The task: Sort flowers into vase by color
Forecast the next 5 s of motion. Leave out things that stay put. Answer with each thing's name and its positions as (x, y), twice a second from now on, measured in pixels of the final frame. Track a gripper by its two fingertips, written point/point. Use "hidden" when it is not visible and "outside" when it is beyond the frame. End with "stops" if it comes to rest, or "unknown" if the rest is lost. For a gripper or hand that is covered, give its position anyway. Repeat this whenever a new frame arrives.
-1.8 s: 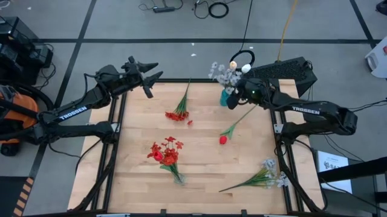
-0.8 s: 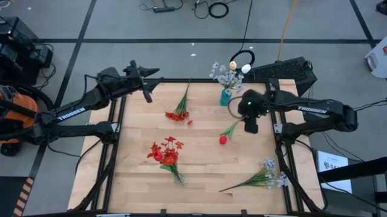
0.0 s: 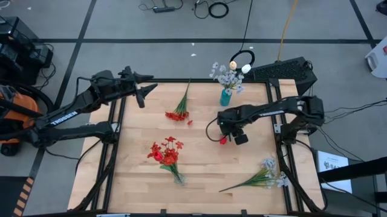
red tulip: (235, 125) (235, 127) (225, 137) (216, 148) (206, 158) (195, 163) (182, 168) (177, 168) (173, 167) (169, 167) (167, 168)
robot's left gripper: (153, 77)/(157, 84) (152, 80)/(155, 87) (152, 87)/(155, 94) (153, 94)/(156, 102) (153, 104)/(156, 111) (154, 107)/(155, 116) (154, 112)/(154, 121) (154, 115)/(153, 124) (152, 117)/(151, 126) (150, 118)/(149, 127) (149, 112)/(150, 120)
robot's right gripper: (233, 132)/(231, 128) (231, 134)/(231, 132) (219, 140)/(219, 140) (215, 147)/(215, 147) (206, 157)/(206, 157) (198, 159)/(198, 159) (180, 167)/(180, 167) (175, 166)/(175, 166) (173, 165)/(174, 162) (182, 161)/(183, 156) (215, 139)/(216, 137)

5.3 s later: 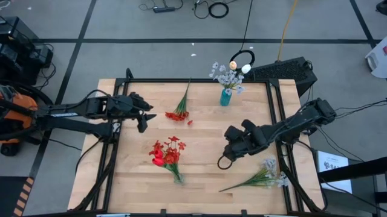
bunch of small red flowers: (181, 107) (181, 107) (181, 107) (181, 107) (181, 107) (181, 107) (178, 107) (168, 113) (177, 122) (190, 131) (198, 136)
robot's left gripper: (152, 108)/(155, 115) (163, 92)/(167, 99) (168, 76)/(172, 83) (174, 78)/(180, 83) (179, 94)/(185, 98) (182, 96)/(187, 99) (181, 102)/(184, 104) (171, 112)/(171, 112) (187, 135)/(187, 136) (203, 138)/(200, 142) (200, 122)/(197, 128)
robot's right gripper: (231, 138)/(231, 137) (229, 140)/(229, 140) (223, 131)/(223, 131) (223, 128)/(223, 128) (222, 127)/(222, 127) (222, 127)/(222, 127) (222, 127)/(222, 127) (222, 128)/(222, 128) (237, 137)/(237, 137) stops

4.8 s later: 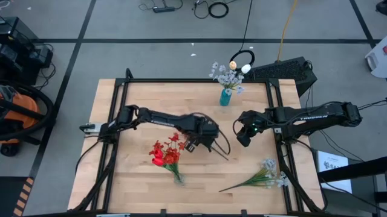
bunch of small red flowers: (198, 136) (198, 136) (198, 136) (198, 136) (198, 136) (198, 136) (203, 136) (203, 127) (200, 137) (190, 144) (180, 150)
robot's left gripper: (203, 134)/(199, 139) (188, 110)/(187, 116) (167, 99)/(168, 106) (147, 99)/(150, 105) (151, 103)/(153, 108) (152, 101)/(154, 107) (152, 101)/(154, 107) (152, 101)/(154, 107) (154, 111)/(155, 118) (154, 120)/(154, 125) (154, 127)/(153, 132)
robot's right gripper: (237, 135)/(237, 135) (229, 131)/(229, 131) (210, 132)/(210, 132) (208, 140)/(208, 139) (207, 146)/(209, 141) (206, 146)/(209, 141) (214, 144)/(214, 143) (212, 139)/(212, 139) (205, 152)/(205, 152) (192, 166)/(192, 166) (174, 165)/(174, 165)

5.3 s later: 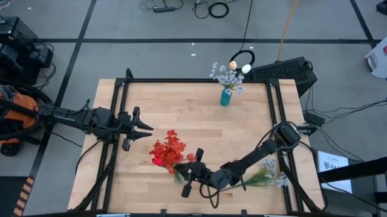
bunch of small red flowers: (175, 154) (175, 157) (175, 160) (173, 165) stops
robot's right gripper: (173, 163)/(173, 163) (174, 166)/(174, 166) (174, 168)/(175, 167) (176, 173)/(177, 169) (183, 172)/(184, 168) (204, 161)/(205, 161) (230, 170)/(231, 171) (226, 169)/(227, 169) (233, 174)/(237, 175) (237, 182)/(245, 183) (241, 188)/(248, 189)

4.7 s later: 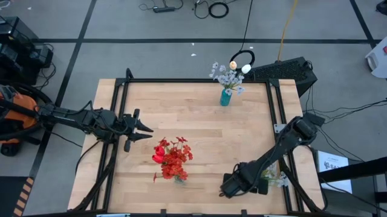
bunch of small white flowers: (261, 177) (261, 177) (259, 177) (254, 176) (249, 175) (239, 173) (227, 170) (224, 170) (223, 170) (221, 169) (209, 148)
robot's right gripper: (241, 188)/(249, 189) (239, 187)/(246, 188) (234, 185)/(241, 187) (235, 197)/(241, 198) (232, 197)/(237, 198) (233, 196)/(233, 196) (230, 193)/(233, 192) (228, 191)/(234, 190) (228, 186)/(232, 185) (229, 189)/(230, 189) (212, 167)/(212, 167)

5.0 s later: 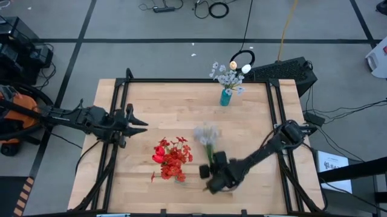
bunch of small white flowers: (209, 148) (204, 115) (220, 93) (223, 93) (227, 88) (237, 77) (264, 79) (275, 76) (274, 73) (264, 68) (252, 65)
robot's left gripper: (149, 126)/(148, 131) (154, 128)/(153, 132) (155, 117)/(155, 121) (153, 117)/(153, 121) stops
robot's right gripper: (212, 167)/(212, 167) (212, 133)/(212, 133) (226, 113)/(226, 113) (230, 111)/(230, 111) (231, 110)/(231, 110) (239, 97)/(239, 97) (246, 95)/(246, 95) (257, 86)/(257, 86) (254, 85)/(254, 85) (245, 80)/(245, 80) (237, 79)/(237, 79)

